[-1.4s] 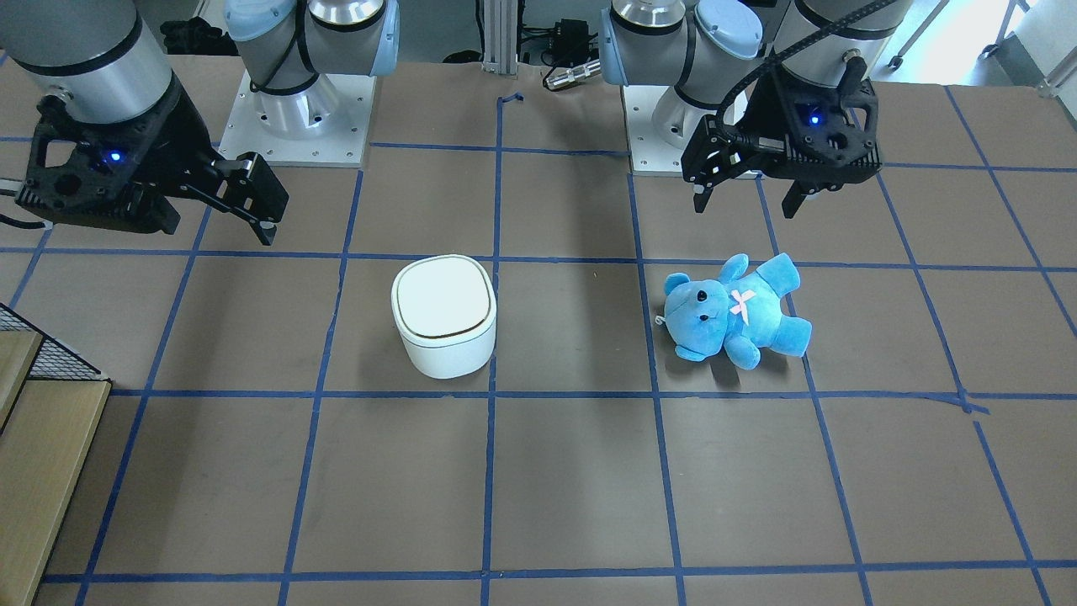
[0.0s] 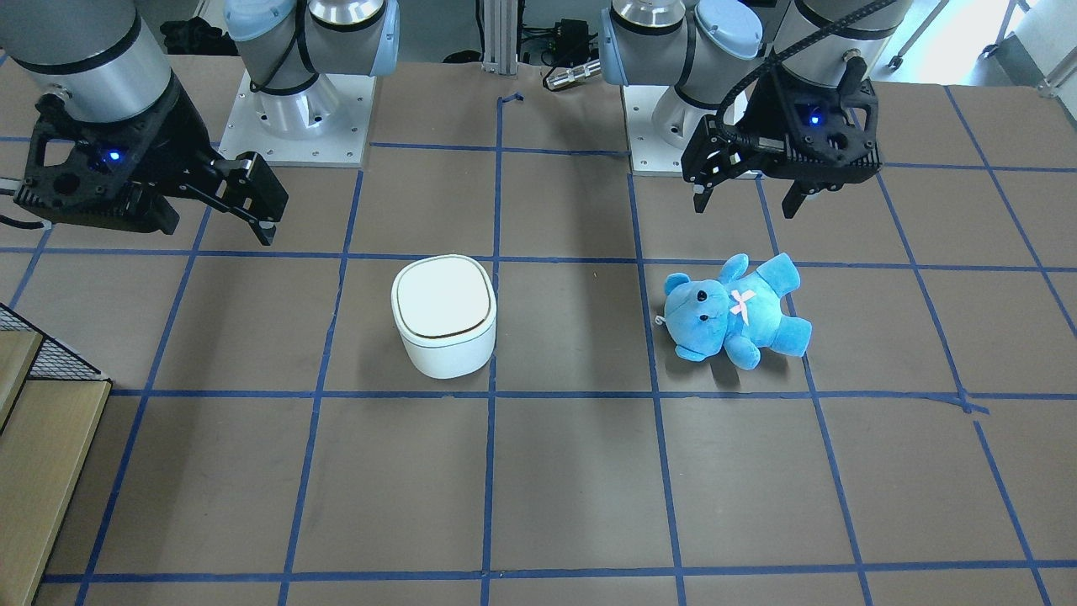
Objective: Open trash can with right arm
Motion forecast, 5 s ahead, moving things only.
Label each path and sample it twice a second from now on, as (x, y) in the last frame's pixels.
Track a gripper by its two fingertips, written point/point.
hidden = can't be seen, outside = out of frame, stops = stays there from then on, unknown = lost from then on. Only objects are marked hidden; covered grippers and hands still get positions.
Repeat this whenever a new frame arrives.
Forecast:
robot's right gripper: (267, 233)/(179, 220) (267, 235)/(179, 221) (273, 236)/(190, 223) (328, 237)/(301, 231) (399, 234)/(399, 234) (412, 232)/(411, 231) (416, 250)/(416, 250) (434, 259)/(434, 259) (420, 266)/(419, 266) stops

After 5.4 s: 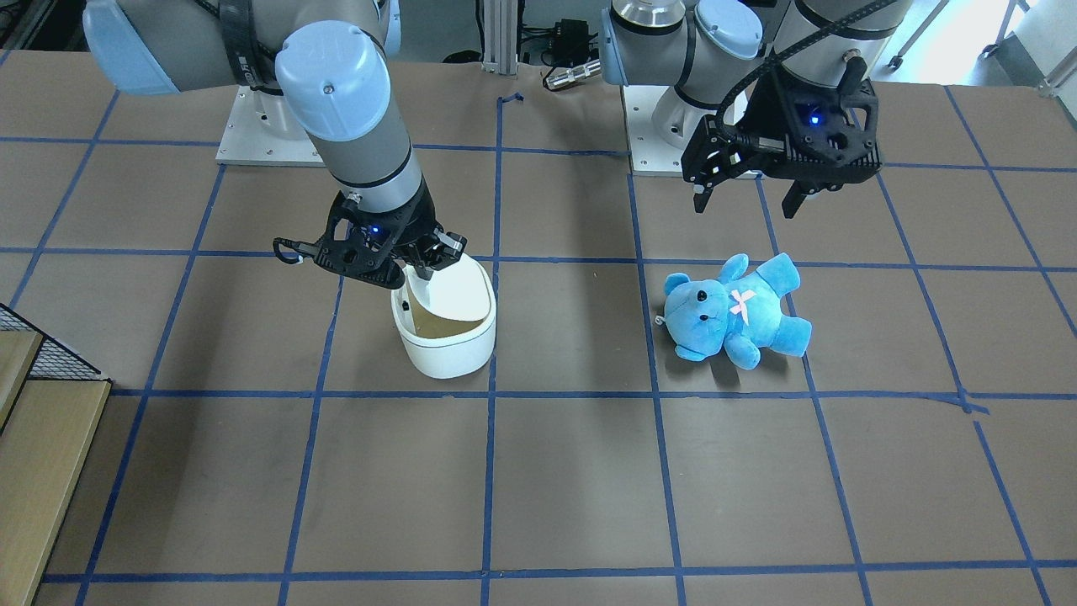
robot's right gripper: (414, 255)/(413, 255) (402, 232)/(402, 232) (346, 235)/(346, 235) (291, 246)/(270, 247) (269, 244)/(190, 253) (260, 243)/(172, 241) (261, 244)/(175, 232) (278, 245)/(193, 228) (284, 243)/(199, 230) (288, 241)/(203, 230) (292, 243)/(209, 230)

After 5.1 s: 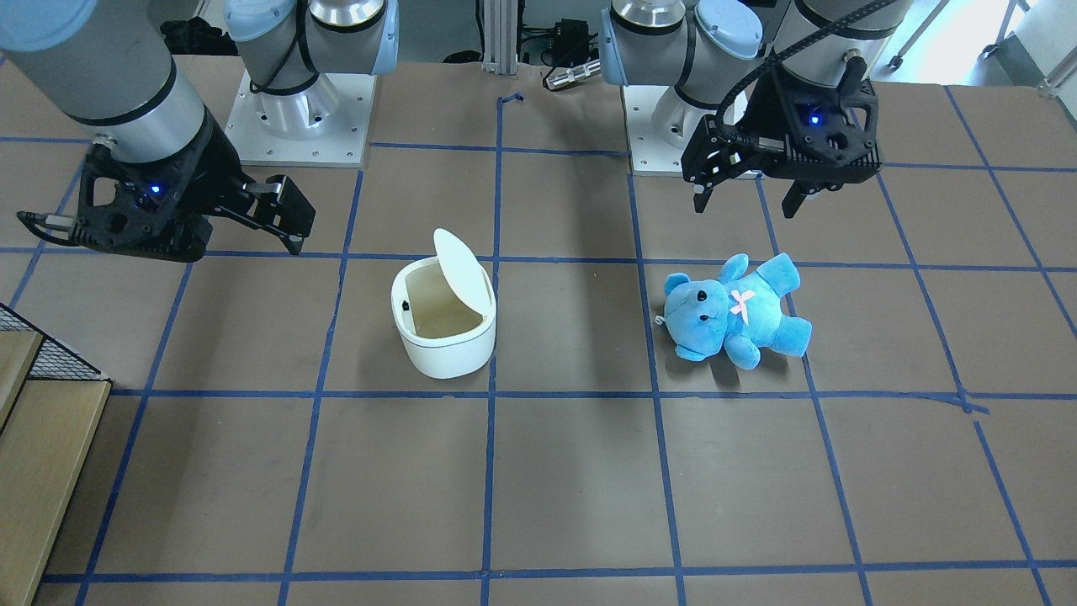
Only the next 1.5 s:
robot's right gripper: (294, 239)/(211, 226) (312, 229)/(230, 217) (305, 235)/(222, 227) (296, 237)/(214, 228)

